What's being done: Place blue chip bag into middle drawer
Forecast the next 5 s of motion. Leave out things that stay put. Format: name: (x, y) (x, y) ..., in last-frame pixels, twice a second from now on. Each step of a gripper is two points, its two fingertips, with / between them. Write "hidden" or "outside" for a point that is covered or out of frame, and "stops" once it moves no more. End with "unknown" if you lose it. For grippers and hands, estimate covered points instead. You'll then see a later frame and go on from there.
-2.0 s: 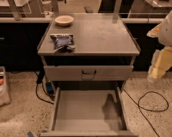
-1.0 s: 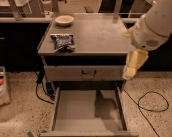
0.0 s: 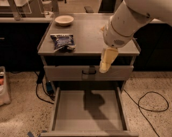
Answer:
blue chip bag: (63, 43) (63, 43) (63, 43) (63, 43) (63, 43) (63, 43) (63, 43) (63, 42) (63, 42) (64, 41) (66, 41)
robot gripper with yellow fingers: (102, 71)/(101, 29) (92, 71)/(91, 32) (82, 67)/(80, 31) (74, 64)/(72, 31) (71, 64)/(68, 33) (69, 60)/(64, 30) (68, 58)/(63, 30) (65, 51)/(62, 38) (64, 48)/(63, 40) (65, 45)/(64, 40) (68, 42)/(67, 36)

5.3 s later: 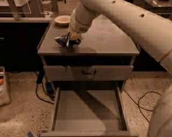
blue chip bag: (68, 41) (75, 39) (82, 43) (87, 51) (88, 52) (90, 64) (91, 75) (89, 81) (86, 84) (85, 91) (85, 96)
robot gripper with yellow fingers: (70, 39)/(69, 34) (76, 37)/(75, 32) (83, 42)/(81, 37) (88, 51)/(87, 47) (88, 52)/(88, 48) (93, 65)/(92, 59) (95, 77)/(95, 70) (93, 83)/(92, 77) (90, 86)/(89, 80) (90, 94)/(89, 88) (89, 99)/(89, 94)

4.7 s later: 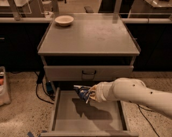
blue chip bag: (85, 93) (85, 98) (87, 101) (88, 105) (90, 109) (90, 107) (90, 107) (90, 107) stops
robot gripper with yellow fingers: (89, 96)/(89, 91) (89, 101)/(89, 95) (91, 105)/(90, 99) (93, 109)/(92, 104) (94, 114)/(93, 109) (93, 112)/(92, 107) (92, 112)/(92, 107) (92, 112)/(92, 107) (91, 115)/(93, 104) (89, 124)/(97, 97) (89, 123)/(98, 96)

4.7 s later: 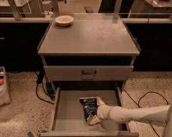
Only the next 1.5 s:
robot gripper with yellow fingers: (89, 124)/(97, 97) (89, 123)/(99, 95) (94, 121)/(105, 93) (99, 119)/(111, 91)

